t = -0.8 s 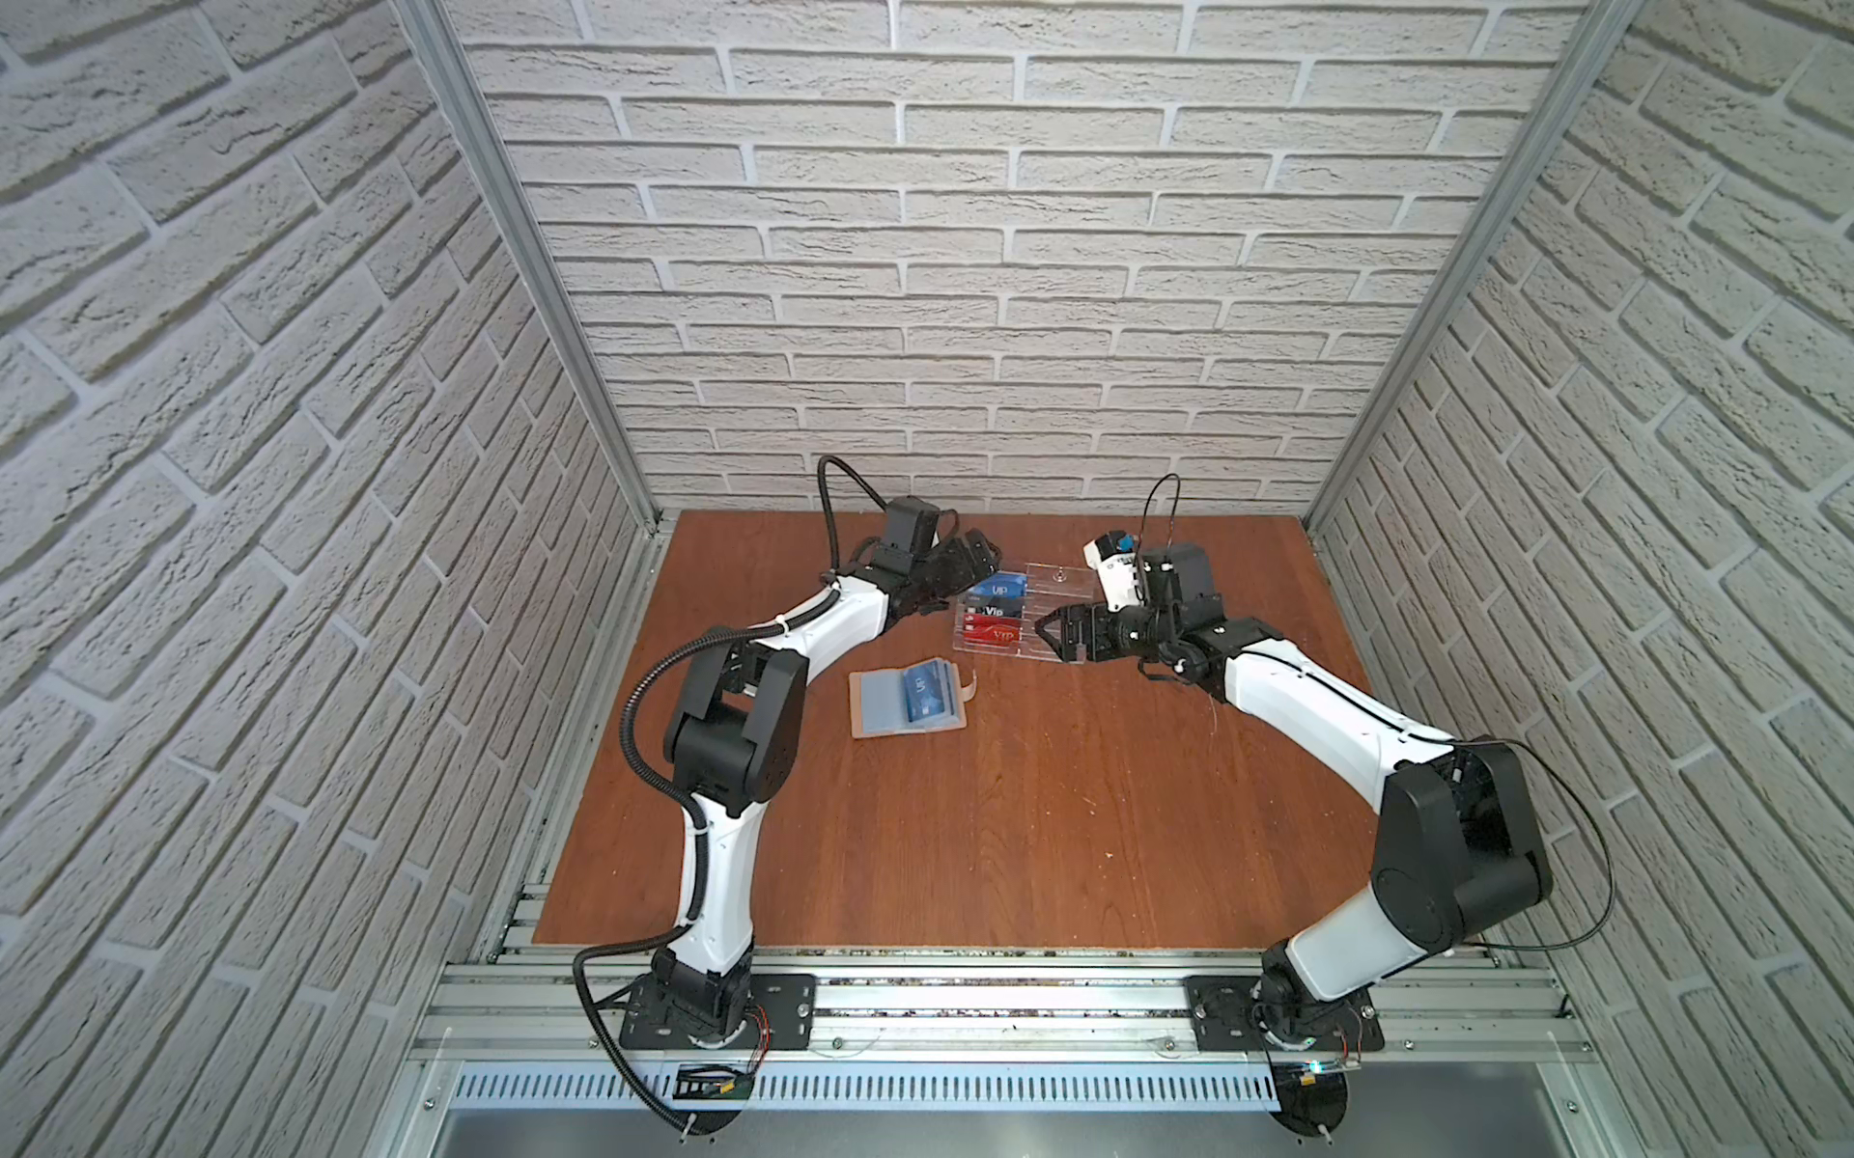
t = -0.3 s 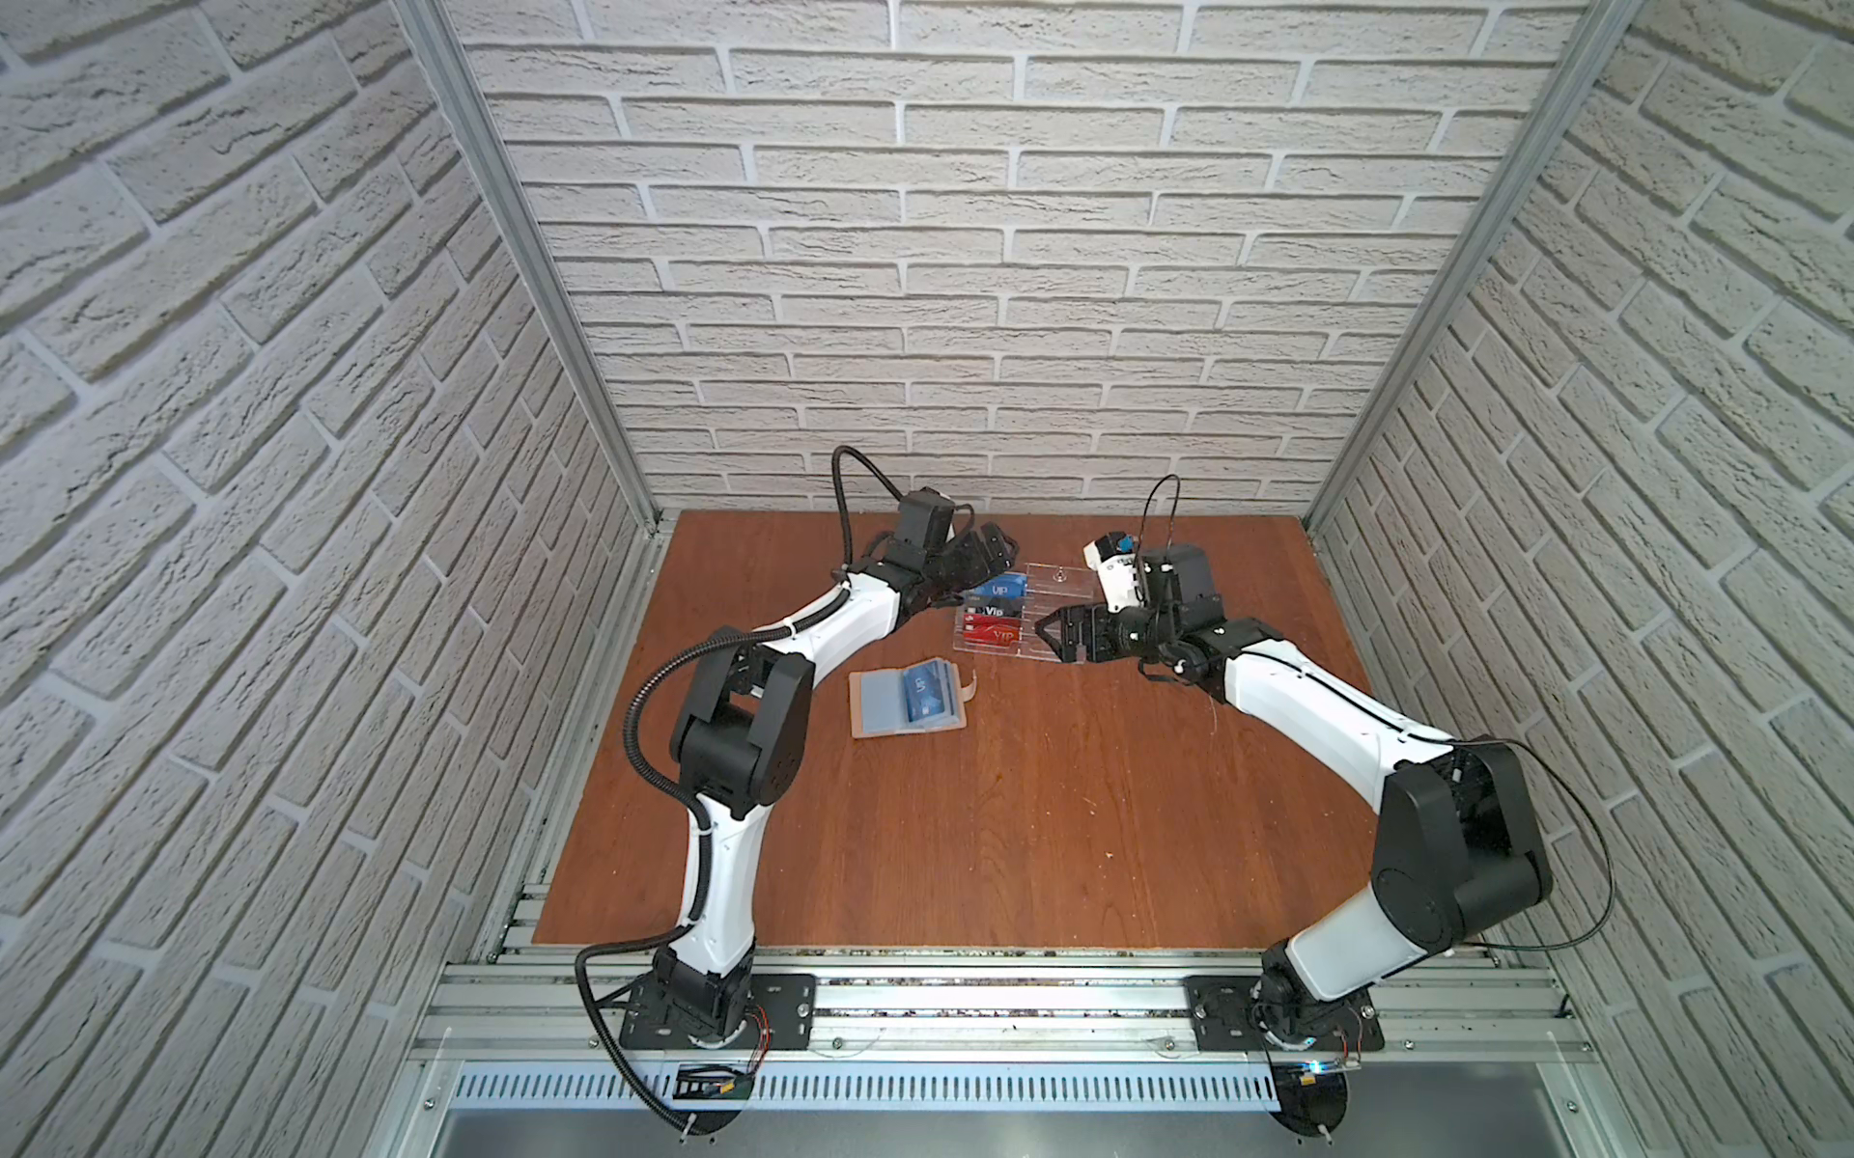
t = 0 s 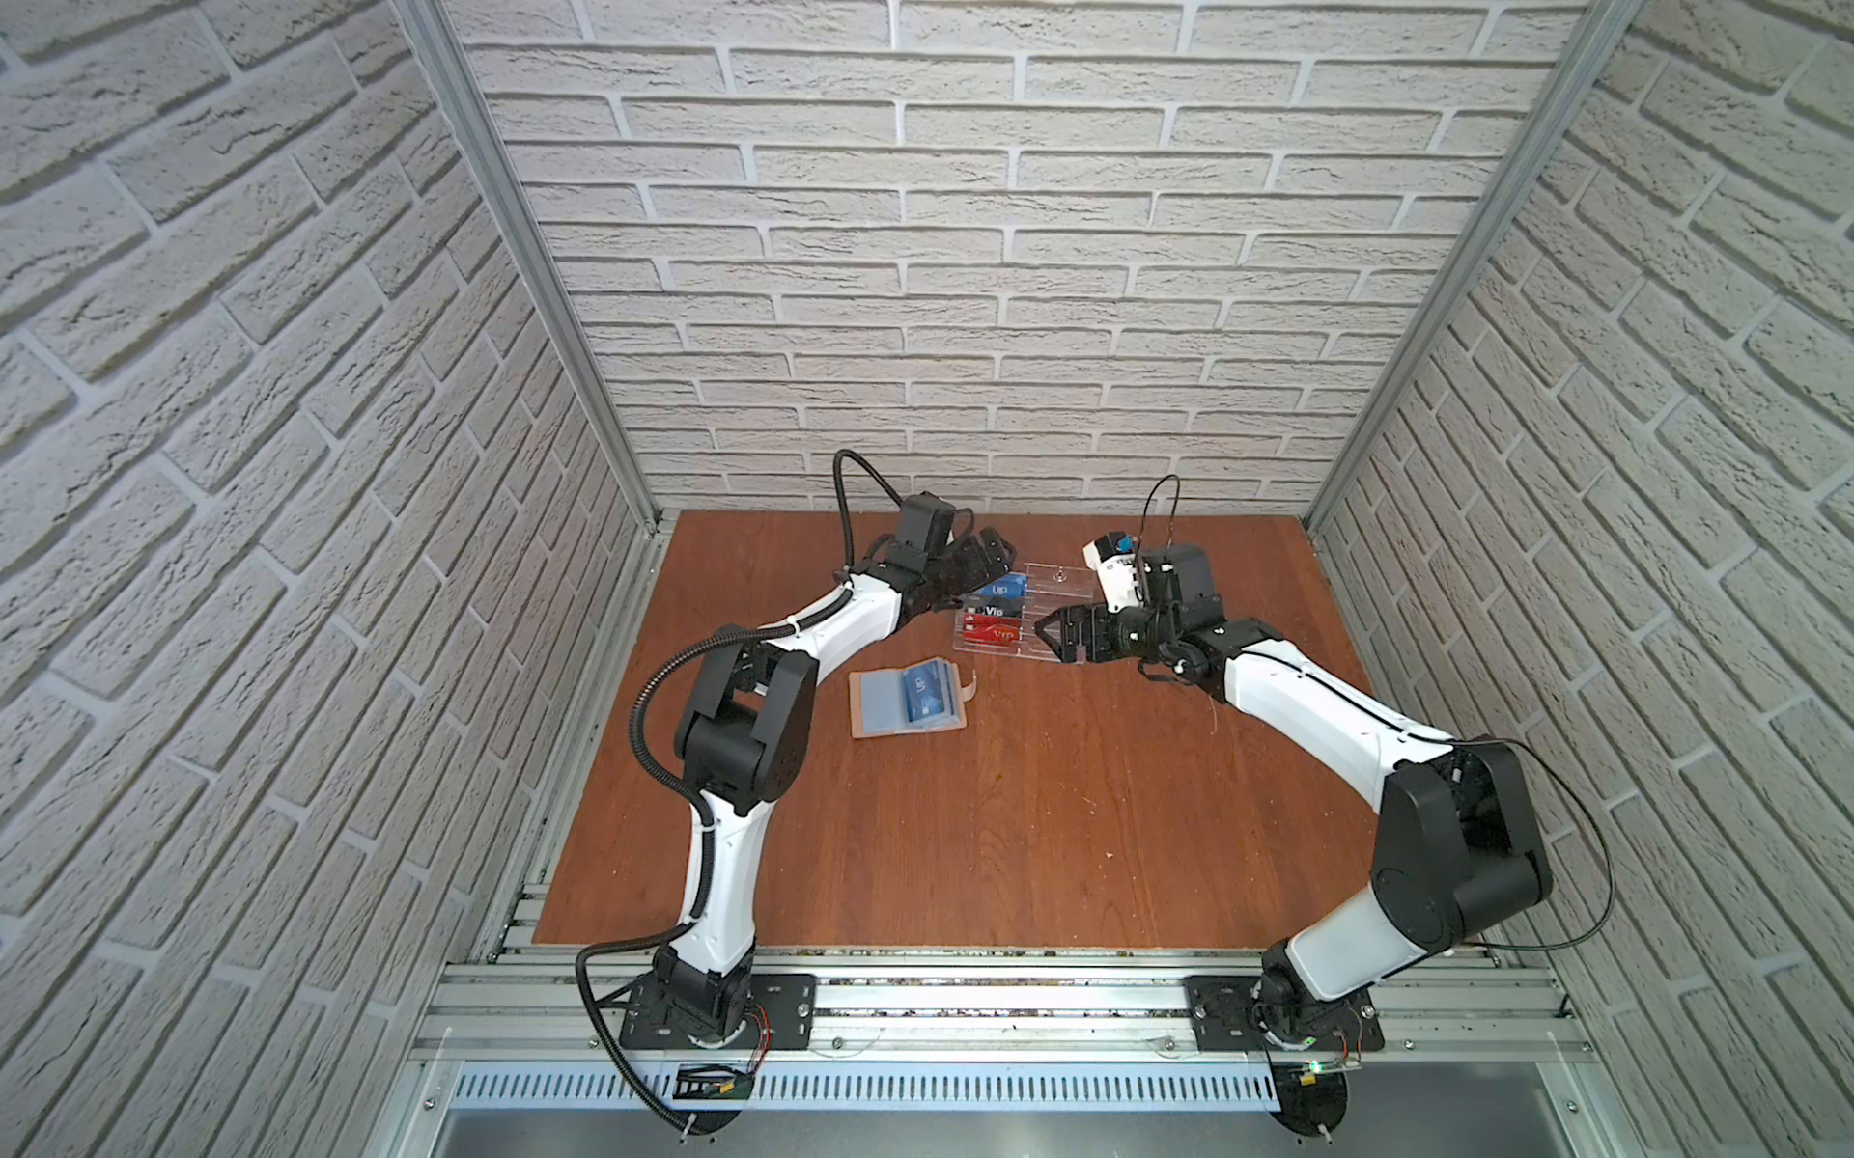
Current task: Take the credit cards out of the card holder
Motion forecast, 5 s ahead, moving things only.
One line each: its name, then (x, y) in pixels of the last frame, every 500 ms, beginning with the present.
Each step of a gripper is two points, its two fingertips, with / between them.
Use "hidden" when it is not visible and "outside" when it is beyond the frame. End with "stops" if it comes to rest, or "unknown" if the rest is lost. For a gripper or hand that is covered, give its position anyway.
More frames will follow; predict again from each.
robot's left gripper: (968, 578)/(1016, 550) (967, 574)/(1016, 549) (967, 578)/(1018, 554) (969, 579)/(1021, 556) (971, 580)/(1023, 557) (936, 575)/(995, 558) (676, 665)/(747, 643) (666, 692)/(737, 676) (675, 675)/(746, 661) (702, 675)/(770, 669) (703, 674)/(771, 668)
robot's right gripper: (1038, 627)/(1091, 620) (1039, 626)/(1091, 619) (1040, 628)/(1091, 622) (1040, 629)/(1091, 622) (1040, 629)/(1091, 622) (1066, 617)/(1122, 612) (1169, 649)/(1244, 653) (1202, 664)/(1276, 665) (1157, 691)/(1222, 687) (1151, 679)/(1215, 672) (1150, 679)/(1214, 671)

